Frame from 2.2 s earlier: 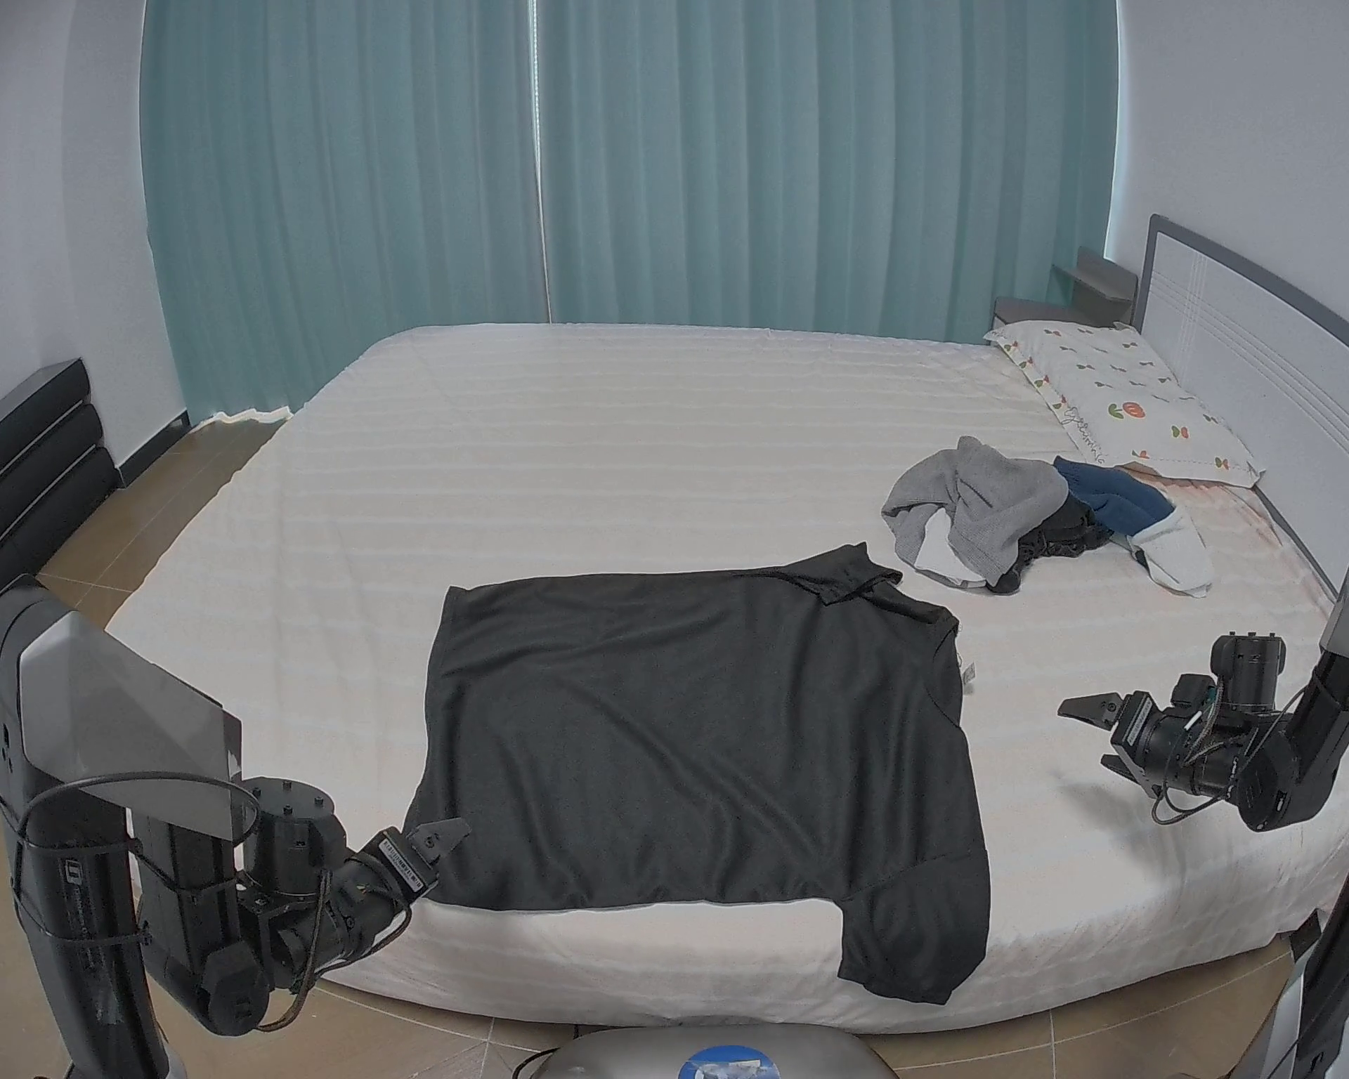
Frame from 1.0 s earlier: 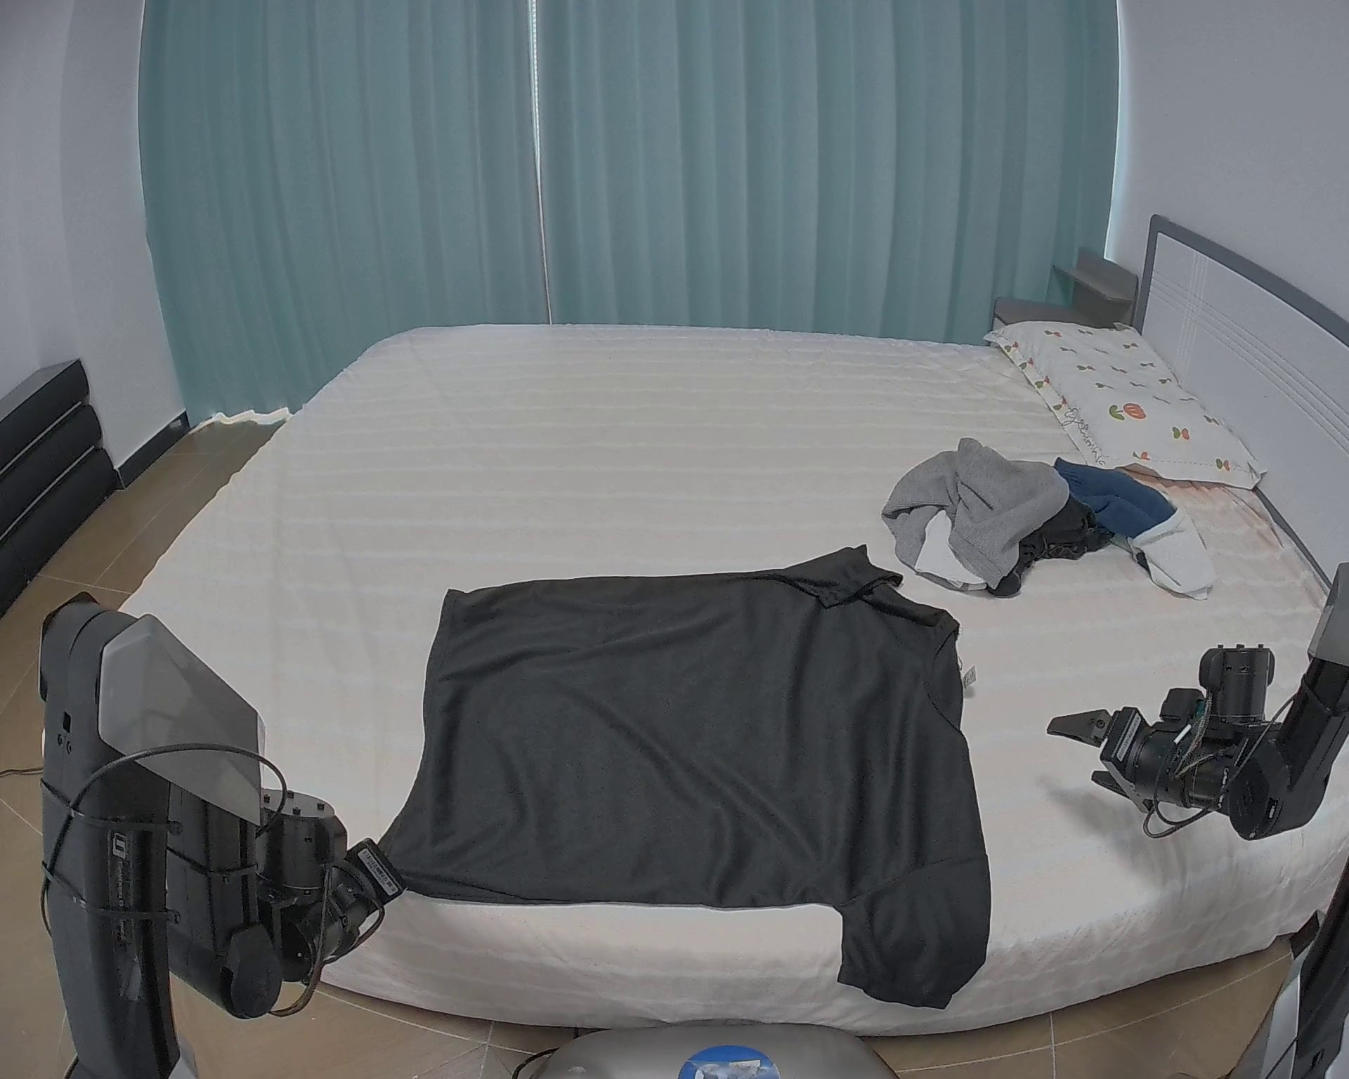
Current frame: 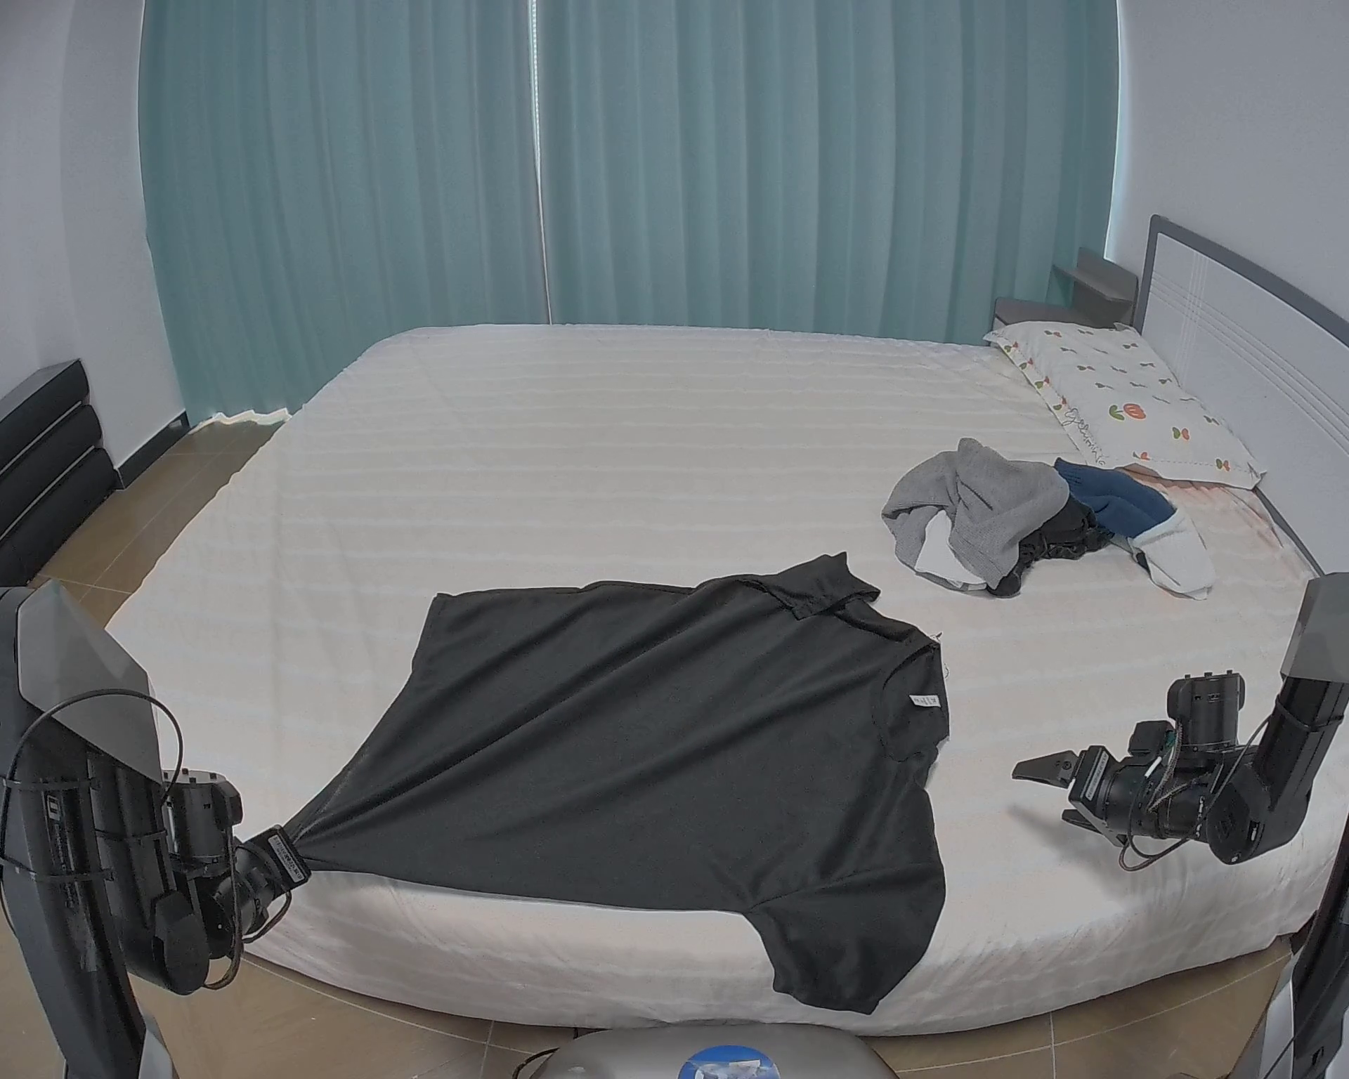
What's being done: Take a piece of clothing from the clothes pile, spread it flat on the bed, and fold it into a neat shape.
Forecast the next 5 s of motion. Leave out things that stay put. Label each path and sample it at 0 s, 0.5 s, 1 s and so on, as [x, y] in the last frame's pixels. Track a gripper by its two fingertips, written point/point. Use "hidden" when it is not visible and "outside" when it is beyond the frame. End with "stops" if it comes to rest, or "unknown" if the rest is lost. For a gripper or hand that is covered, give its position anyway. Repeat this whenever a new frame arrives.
black T-shirt: [662, 761] [655, 763] [645, 769] [652, 773] [655, 777] [653, 782] [651, 786] [651, 794] [651, 807] [651, 811] [670, 826]
robot's left gripper: [271, 854]/[275, 852] [267, 864]/[271, 862] [258, 882]/[262, 881] [260, 887]/[264, 886] [265, 901]/[270, 899] [263, 903]/[282, 897] [231, 868]/[300, 829] [256, 823]/[311, 767] [263, 812]/[318, 755] [269, 818]/[322, 760] [278, 818]/[327, 756]
robot's right gripper: [1019, 762]/[1066, 805] [940, 803]/[1003, 832] [879, 846]/[952, 859] [957, 866]/[961, 866] [1002, 878]/[1006, 878] [955, 826]/[1030, 831] [915, 727]/[979, 764] [908, 704]/[955, 765] [916, 685]/[957, 749] [916, 687]/[957, 751] [938, 657]/[972, 725]

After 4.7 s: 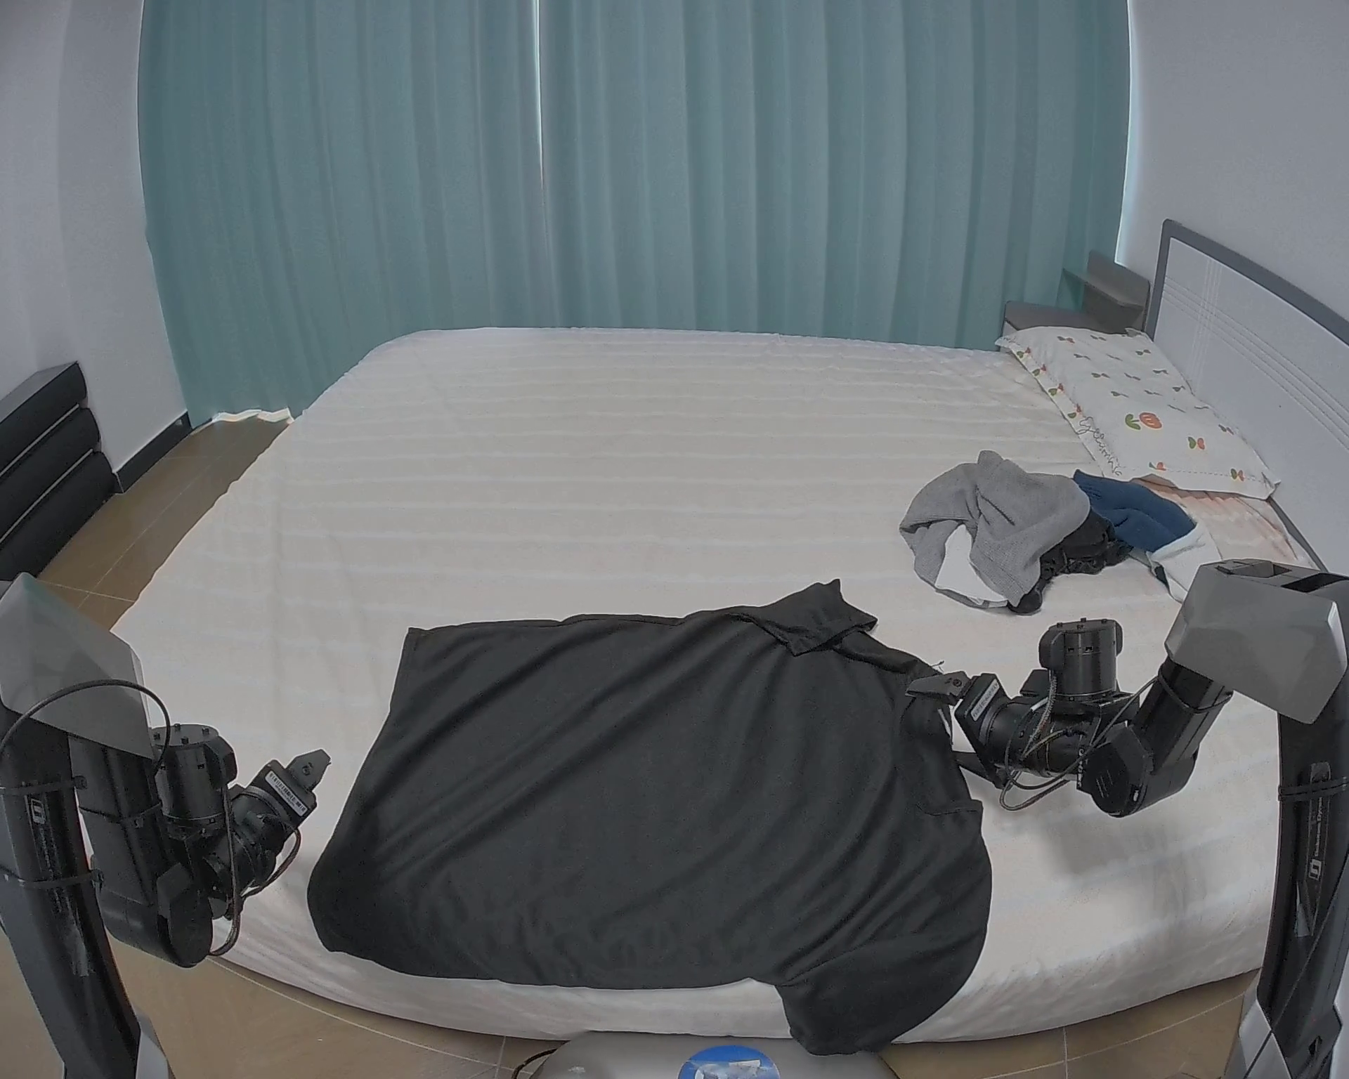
black T-shirt: [664, 811] [675, 835] [681, 851] stops
robot's left gripper: [271, 818]/[323, 760] [285, 816]/[332, 752] [289, 759]/[333, 694] [343, 689]/[389, 626] [394, 675]/[440, 618] [396, 691]/[448, 642] [411, 663]/[417, 657] [388, 614]/[391, 611] [366, 588]/[368, 585] [366, 645]/[375, 631] [338, 729]/[376, 662]
robot's right gripper: [917, 680]/[957, 745] [941, 658]/[975, 725] [937, 663]/[970, 729] [936, 662]/[969, 727] [938, 663]/[969, 728] [938, 668]/[969, 732] [939, 668]/[970, 732] [938, 668]/[969, 732] [938, 668]/[969, 732] [942, 661]/[973, 725] [906, 641]/[954, 704]

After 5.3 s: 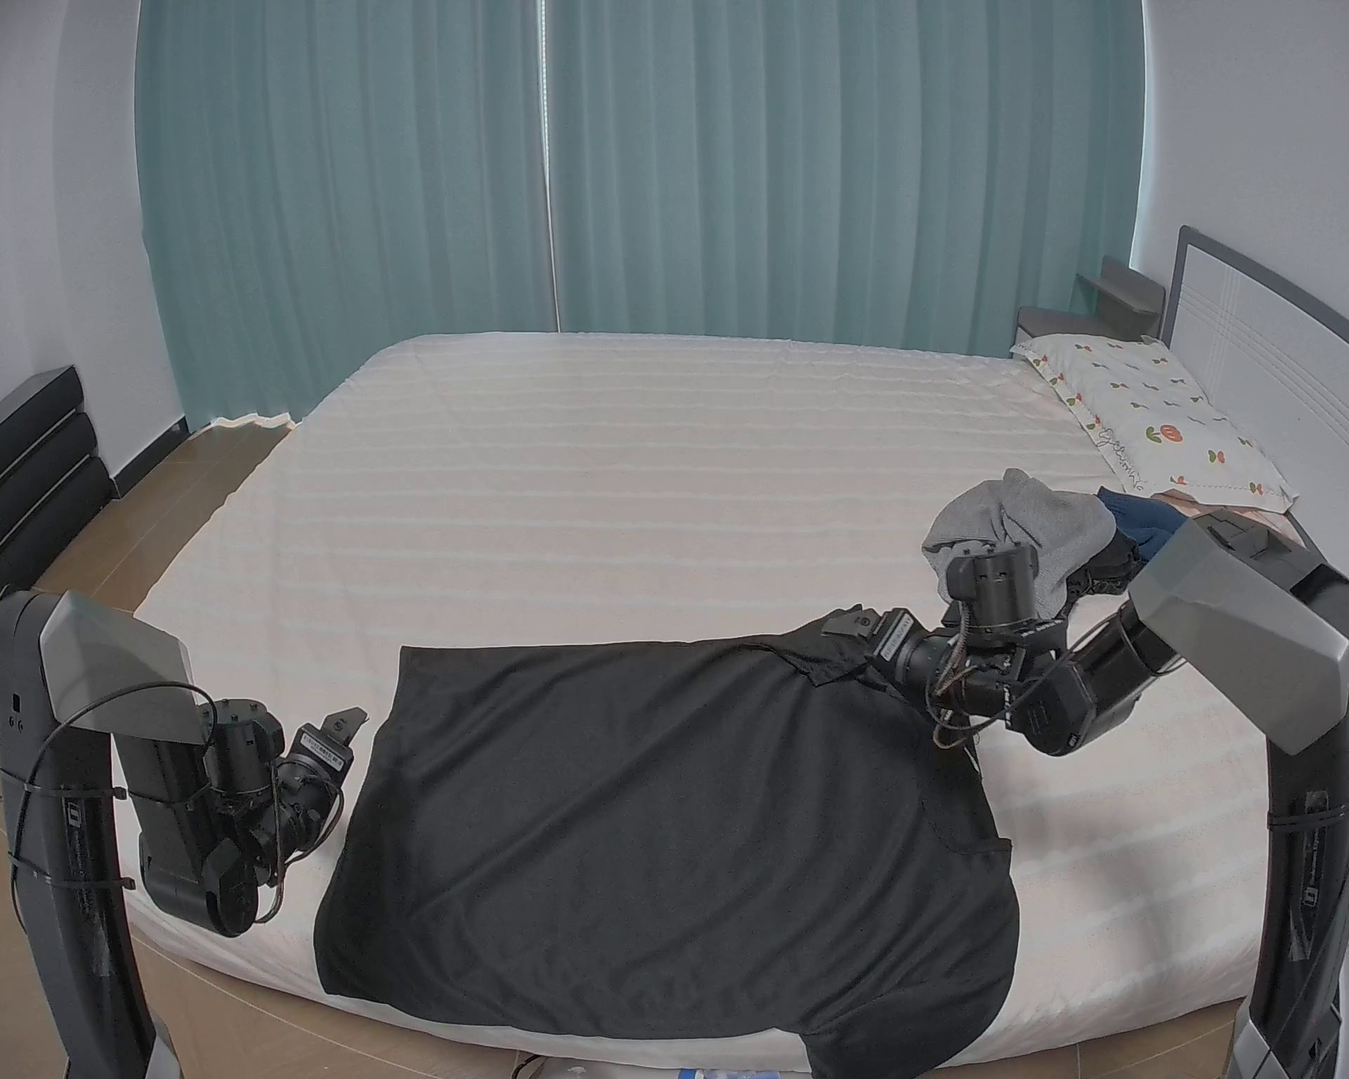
robot's left gripper: [328, 787]/[361, 716] [327, 813]/[355, 738] [327, 818]/[356, 742] [326, 819]/[355, 744] [328, 821]/[357, 746] [328, 822]/[358, 747] [329, 822]/[359, 747] [329, 821]/[359, 746] [321, 743]/[358, 675] [364, 656]/[407, 592] [390, 669]/[436, 614]
robot's right gripper: [836, 619]/[895, 679] [790, 616]/[853, 669] [793, 615]/[860, 659] [809, 515]/[863, 560] [848, 532]/[902, 577] [863, 580]/[915, 624] [866, 612]/[889, 631] [912, 588]/[915, 591] [931, 596]/[934, 599] [935, 608]/[938, 611] [936, 616]/[939, 619]

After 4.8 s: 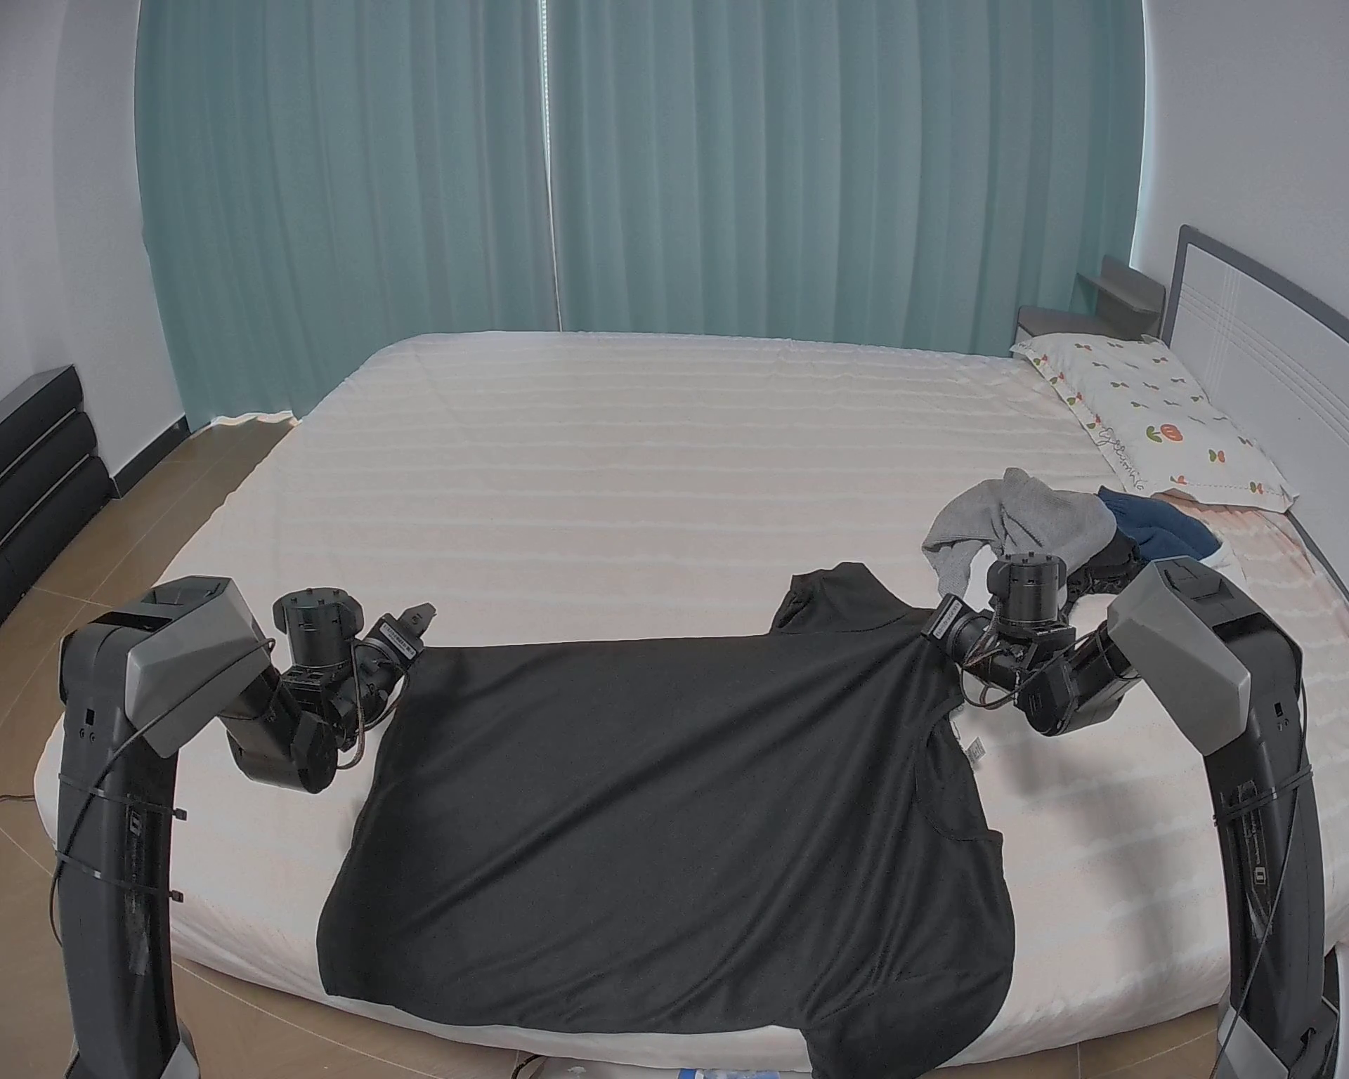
black T-shirt: [681, 834] [681, 834] [681, 832] [683, 792] [682, 801] [681, 810] [681, 811] [681, 811] [683, 774] [685, 743] [685, 739]
robot's left gripper: [382, 668]/[428, 612] [400, 671]/[446, 617] [416, 643]/[419, 640] [389, 569]/[392, 565] [400, 599]/[403, 596] [375, 646]/[421, 591] [330, 685]/[373, 623] [308, 783]/[347, 714] [311, 848]/[347, 777] [321, 878]/[362, 810] [328, 896]/[383, 839]
robot's right gripper: [938, 615]/[941, 617] [934, 619]/[937, 622] [934, 612]/[937, 614] [937, 555]/[940, 557] [921, 570]/[924, 572] [884, 567]/[941, 604] [922, 570]/[973, 615] [963, 654]/[1014, 703] [958, 706]/[996, 769] [967, 721]/[1003, 783] [965, 726]/[1000, 788]

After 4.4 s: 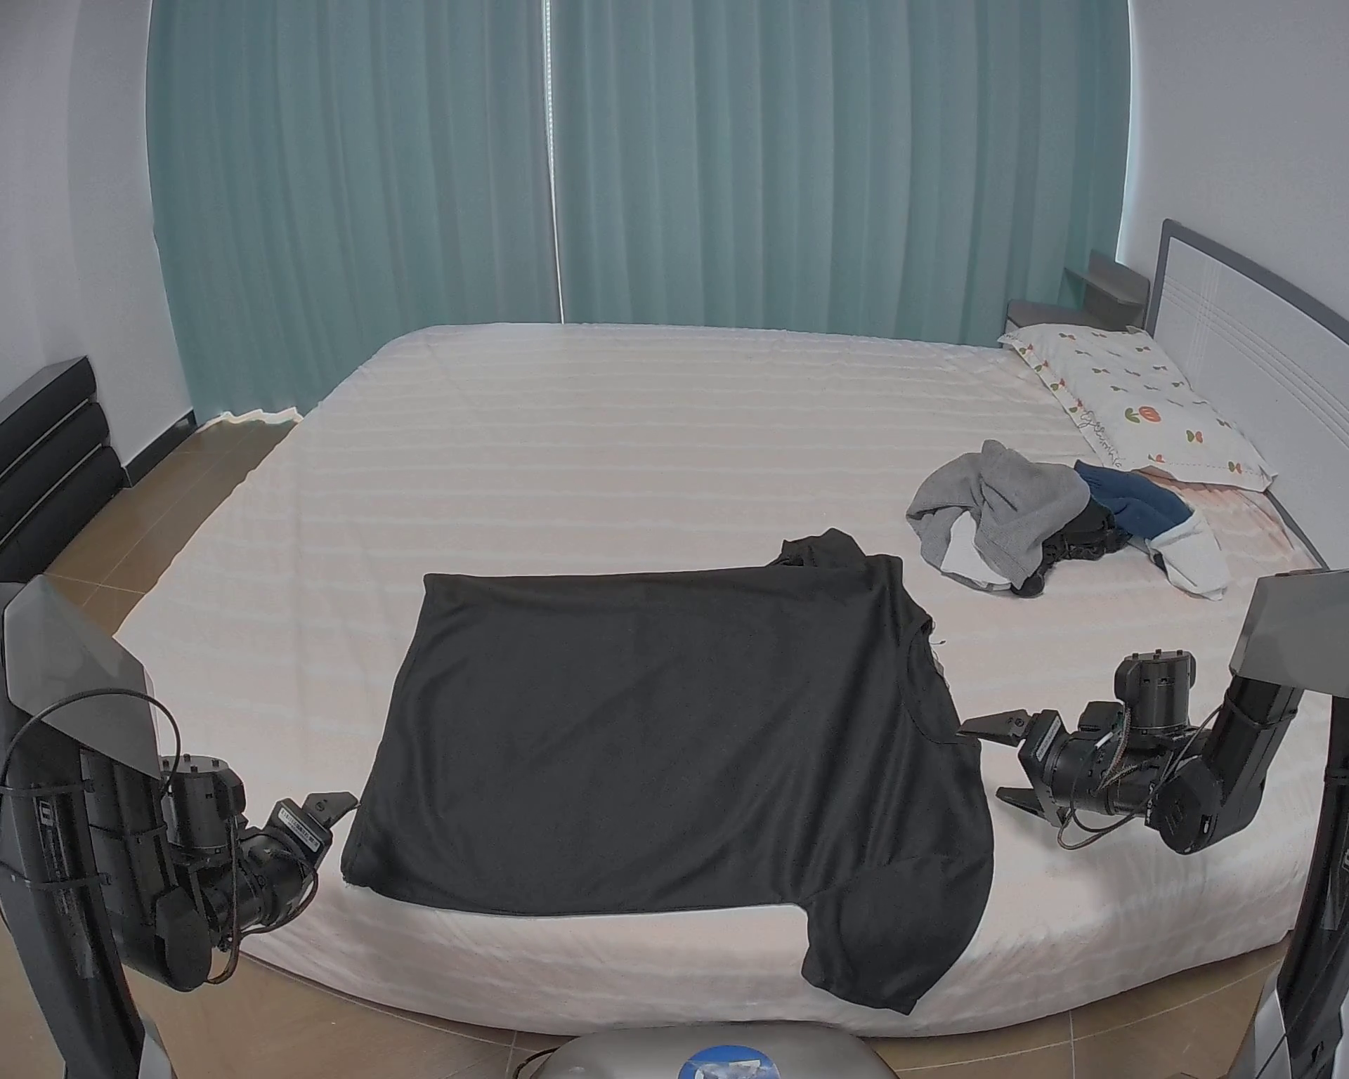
robot's left gripper: [314, 871]/[354, 802] [326, 896]/[380, 839] [353, 860]/[378, 836] [333, 864]/[337, 861] [325, 878]/[328, 876] [297, 886]/[301, 883] [302, 887]/[306, 885] [305, 887]/[309, 885] [309, 887]/[313, 885] stops
robot's right gripper: [968, 719]/[1003, 781] [965, 726]/[1001, 787] [965, 727]/[1001, 789] [968, 730]/[1003, 790] [972, 728]/[1008, 788] [980, 716]/[1016, 776] [954, 741]/[998, 795] [939, 759]/[964, 781] [951, 725]/[953, 727] [937, 721]/[984, 767] [907, 822]/[963, 846]

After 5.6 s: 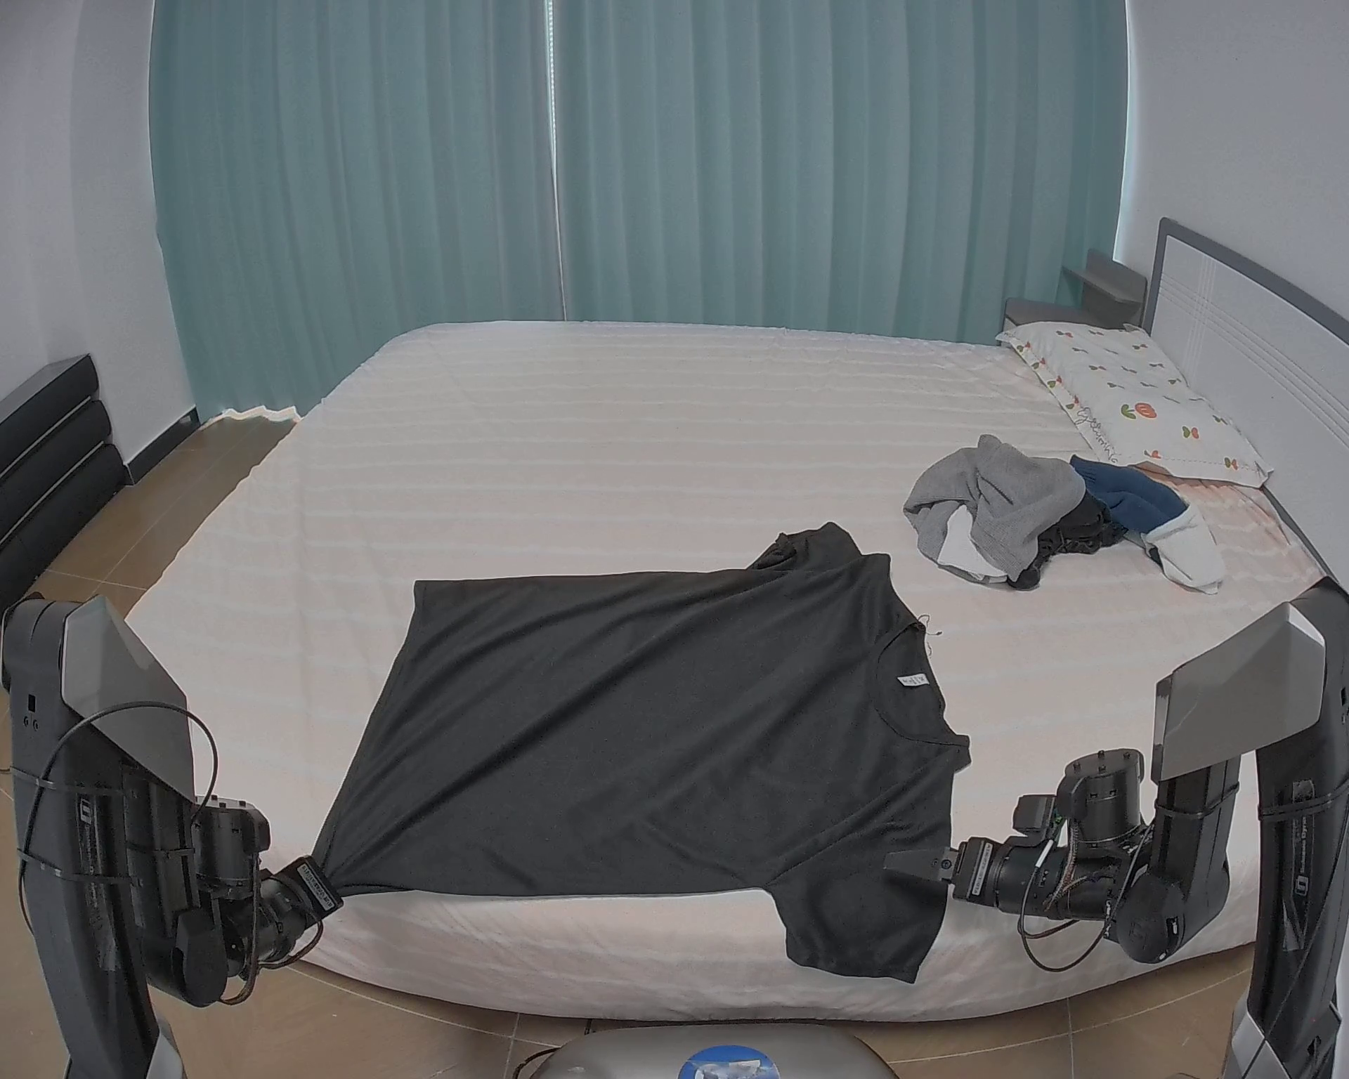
black T-shirt: [666, 735] [669, 736] [671, 737] [675, 741] [674, 753] [677, 765] [677, 779] [677, 789] [678, 781] [680, 752] [682, 741]
robot's left gripper: [315, 893]/[319, 890] [315, 893]/[319, 891] [314, 894]/[318, 892] [307, 884]/[311, 881] [307, 918]/[311, 915] [324, 923]/[329, 921] [337, 946]/[342, 944] [338, 980]/[343, 980] [336, 914]/[340, 912] [298, 827]/[301, 823] [311, 807]/[315, 804]
robot's right gripper: [891, 850]/[950, 868] [925, 865]/[930, 866] [948, 853]/[952, 853] [980, 880]/[983, 881] [984, 881]/[987, 882] [1003, 913]/[1007, 913] [1015, 927]/[1019, 927] [1029, 938]/[1033, 937] [1032, 888]/[1035, 888] [1014, 773]/[1017, 773] [1024, 745]/[1028, 746]

